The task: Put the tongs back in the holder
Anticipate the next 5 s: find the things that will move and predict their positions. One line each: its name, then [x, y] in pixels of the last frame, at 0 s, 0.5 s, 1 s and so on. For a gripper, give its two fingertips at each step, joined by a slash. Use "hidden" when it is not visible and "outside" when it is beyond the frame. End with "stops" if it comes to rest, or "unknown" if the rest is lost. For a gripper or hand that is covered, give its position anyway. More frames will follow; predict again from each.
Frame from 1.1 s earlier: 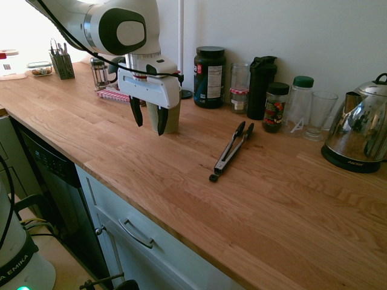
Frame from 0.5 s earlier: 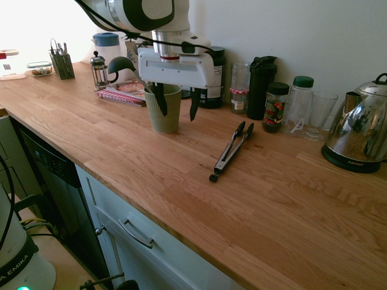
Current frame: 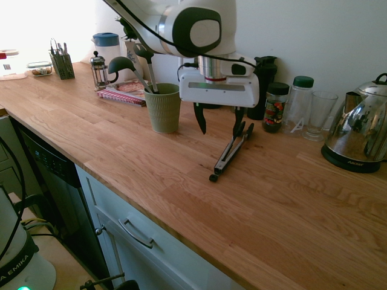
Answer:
metal tongs with black tips: [232, 150] [232, 150] [232, 150] [232, 151] [232, 151] [237, 146] [236, 125] [227, 73] [207, 43] [188, 30] [184, 47]
gripper: [232, 134]/[205, 130] [248, 141]/[221, 136] [250, 143]/[224, 138] [248, 141]/[225, 137] [242, 142]/[230, 139] [241, 141]/[237, 140] [243, 119]/[239, 118] [234, 63]/[229, 63] [214, 36]/[209, 35] [186, 8]/[182, 8] [173, 24]/[169, 24]

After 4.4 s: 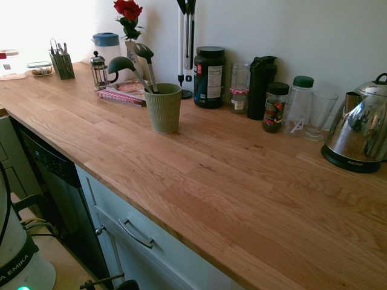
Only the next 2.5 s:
metal tongs with black tips: [189, 27] [185, 44] [181, 60] [176, 76] [173, 81] [168, 79]
gripper: [192, 11]/[188, 11] [172, 19]/[168, 19] [181, 49]/[178, 48] [180, 65]/[177, 64] [178, 70]/[174, 69] [178, 64]/[168, 62]

